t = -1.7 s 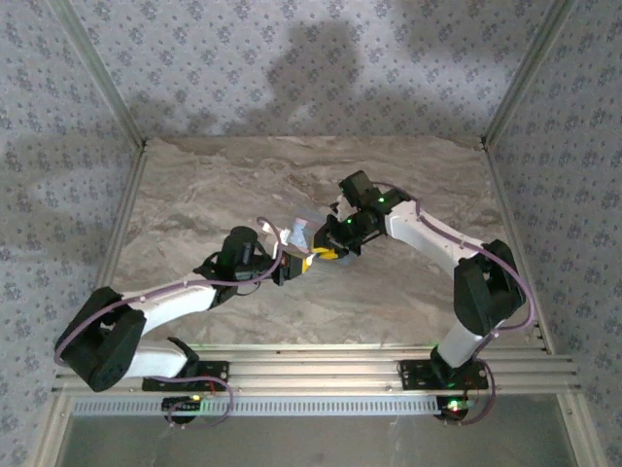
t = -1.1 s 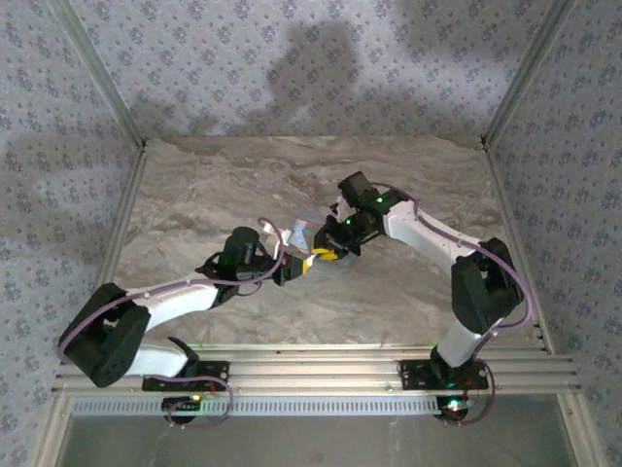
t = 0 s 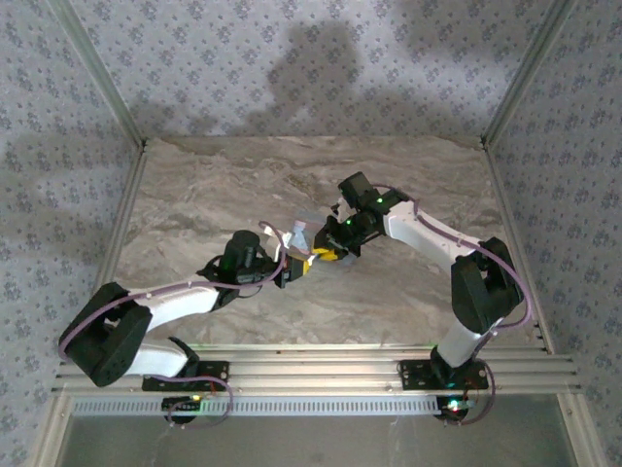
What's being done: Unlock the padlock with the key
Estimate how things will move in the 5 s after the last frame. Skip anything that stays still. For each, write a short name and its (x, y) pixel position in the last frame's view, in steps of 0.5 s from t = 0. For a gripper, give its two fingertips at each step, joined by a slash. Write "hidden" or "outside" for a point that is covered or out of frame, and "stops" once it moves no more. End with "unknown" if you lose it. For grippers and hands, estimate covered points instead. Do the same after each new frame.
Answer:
small silver key: (311, 260) (312, 261) (311, 261) (311, 261) (311, 262) (311, 262) (312, 261) (300, 269) (282, 266) (288, 248) (308, 246)
robot's left gripper: (307, 263)/(308, 264) (309, 264)/(309, 264) (308, 265)/(308, 265) (308, 265)/(308, 265) (308, 266)/(309, 266) (309, 266)/(309, 267) (308, 263)/(308, 263) (295, 275)/(296, 275) (276, 271)/(277, 272) (286, 251)/(286, 251) (307, 248)/(307, 248)
robot's right gripper: (314, 253)/(318, 255) (315, 253)/(319, 255) (315, 253)/(319, 256) (314, 254)/(318, 256) (315, 254)/(319, 257) (315, 255)/(319, 257) (315, 254)/(319, 256) (315, 250)/(319, 252) (311, 256)/(329, 263) (313, 237)/(331, 245) (310, 241)/(318, 247)

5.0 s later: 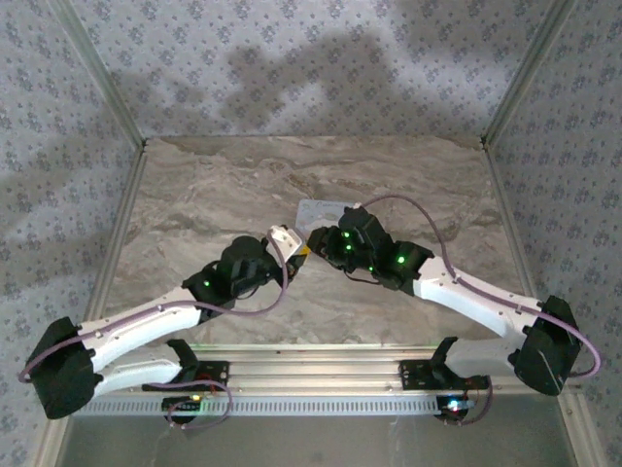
small silver key: (308, 246) (310, 249) (306, 245) (303, 241) (301, 238) (302, 235) (303, 235) (302, 234) (303, 234) (303, 234) (293, 249)
robot's left gripper: (307, 248)/(307, 248) (308, 248)/(309, 248) (305, 247)/(308, 251) (288, 232)/(295, 241) (298, 233)/(298, 241) (301, 235)/(301, 238) (301, 232)/(302, 235) (301, 233)/(301, 234) (302, 234)/(302, 234) (302, 234)/(302, 234) (295, 242)/(295, 242)
robot's right gripper: (309, 241)/(317, 247) (310, 240)/(314, 243) (310, 239)/(310, 239) (307, 229)/(307, 229) (300, 225)/(300, 225) (295, 227)/(295, 227) (298, 226)/(298, 226) (298, 225)/(298, 225) (297, 224)/(297, 224) (298, 225)/(300, 223) (315, 221)/(330, 220)

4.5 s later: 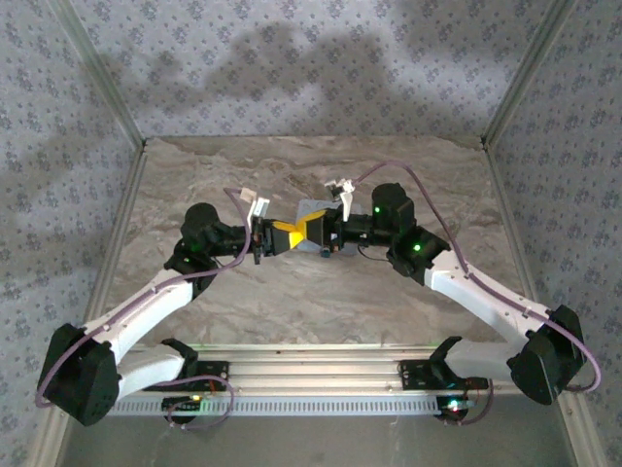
small silver key: (303, 234) (293, 249) (283, 263) (277, 272) (275, 277) (279, 276) (290, 268) (304, 255) (309, 252) stops
translucent plastic box: (328, 228) (328, 228) (328, 228) (329, 225) (330, 220) (320, 226) (314, 230) (324, 230) stops
robot's left gripper: (302, 234)/(302, 234) (295, 241)/(295, 242) (278, 267)/(278, 267) (274, 279)/(274, 279) (272, 282)/(273, 282) (273, 280)/(274, 281) (290, 266)/(290, 266) (303, 254)/(303, 254) (306, 259)/(307, 259) stops
robot's right gripper: (298, 224)/(300, 223) (314, 221)/(329, 220) (320, 261)/(338, 263) (320, 253)/(335, 255) (327, 246)/(332, 247) (316, 250)/(322, 250) (313, 248)/(318, 249) (317, 247)/(321, 250) (314, 243)/(318, 246) stops

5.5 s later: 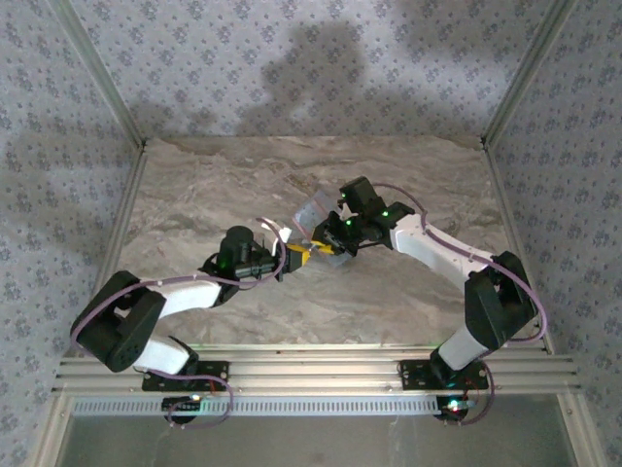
small silver key: (311, 250) (311, 250) (313, 251) (309, 254) (305, 259) (312, 264) (314, 261) (316, 257) (317, 255) (318, 256) (321, 266)
small blue padlock: (317, 247) (316, 248) (316, 250) (318, 253) (319, 253) (319, 254) (319, 254) (319, 254) (320, 253) (320, 254) (323, 265)
robot's left gripper: (307, 253)/(308, 253) (309, 252)/(309, 253) (311, 253)/(311, 253) (304, 247)/(311, 252) (297, 256)/(303, 260) (308, 256)/(311, 260) (311, 257)/(313, 260) (313, 256)/(315, 258) (315, 257)/(315, 257) (316, 254)/(316, 254) (319, 259)/(319, 259)
robot's right gripper: (313, 242)/(317, 246) (312, 243)/(316, 246) (311, 246)/(315, 249) (314, 250)/(318, 252) (316, 249)/(321, 251) (315, 249)/(319, 252) (315, 249)/(319, 252) (315, 249)/(319, 252) (315, 250)/(320, 252) (315, 247)/(319, 250) (312, 251)/(323, 258)

